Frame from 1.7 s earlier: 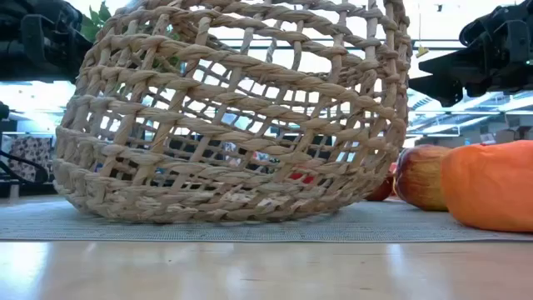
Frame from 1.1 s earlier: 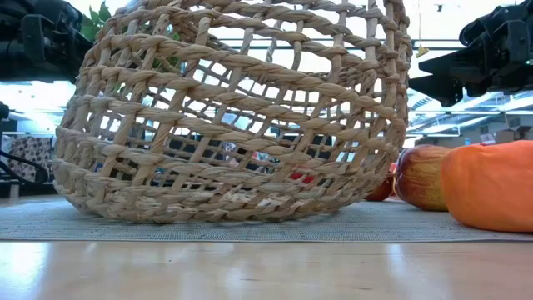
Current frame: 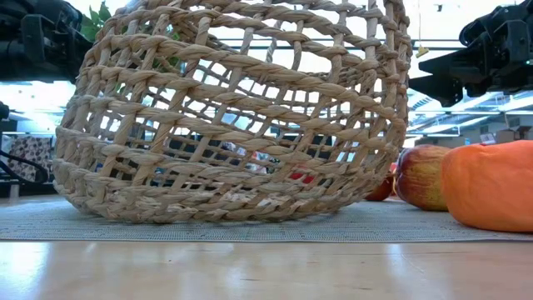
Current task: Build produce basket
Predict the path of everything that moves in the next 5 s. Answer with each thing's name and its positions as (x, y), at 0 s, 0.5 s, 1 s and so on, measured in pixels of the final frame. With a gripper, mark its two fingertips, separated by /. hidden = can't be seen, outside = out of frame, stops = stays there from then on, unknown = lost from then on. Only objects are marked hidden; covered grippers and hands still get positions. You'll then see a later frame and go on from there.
robot's right gripper: (418, 69)/(405, 85) (418, 69)/(405, 85) (418, 69)/(405, 85) (418, 69)/(405, 85) (418, 69)/(405, 85) (418, 69)/(405, 85) (418, 69)/(405, 85) (425, 12)/(411, 36) (415, 27)/(412, 49) (410, 41)/(412, 61) (410, 100)/(426, 114)

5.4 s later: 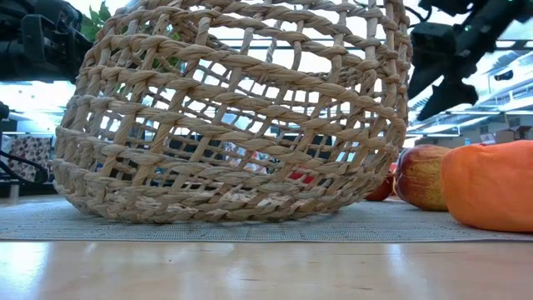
woven basket: (235, 107) (235, 107) (235, 107) (235, 107) (235, 107) (235, 107) (235, 107) (231, 107) (227, 107) stops
robot's right gripper: (408, 101)/(422, 120) (432, 62)/(436, 83) (466, 99)/(447, 113) (458, 142)/(435, 139) (446, 104)/(432, 119) (440, 175)/(425, 168) (440, 170)/(427, 168) outside/(386, 13) outside outside outside

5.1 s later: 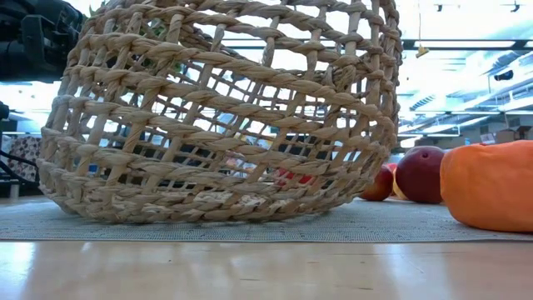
red-yellow mango: hidden hidden hidden hidden hidden hidden hidden hidden hidden (142, 158) (171, 166)
robot's right gripper: outside outside outside outside outside outside outside outside outside outside outside/(443, 5)

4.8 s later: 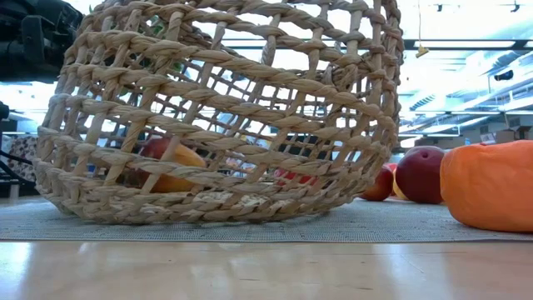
orange bell pepper: (493, 186) (493, 186) (493, 186) (493, 186) (488, 183) (492, 136) hidden hidden hidden hidden hidden
robot's right gripper: outside outside/(509, 77) outside/(458, 95) outside/(434, 144) (520, 190)/(429, 175) (516, 163)/(440, 155) outside outside outside outside outside

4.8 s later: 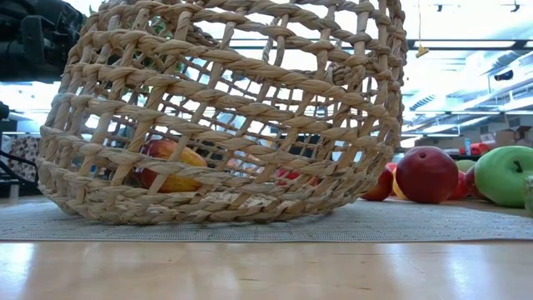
robot's right gripper: outside outside outside outside outside (245, 44)/(242, 73) (270, 22)/(253, 61) outside outside/(508, 62) outside outside

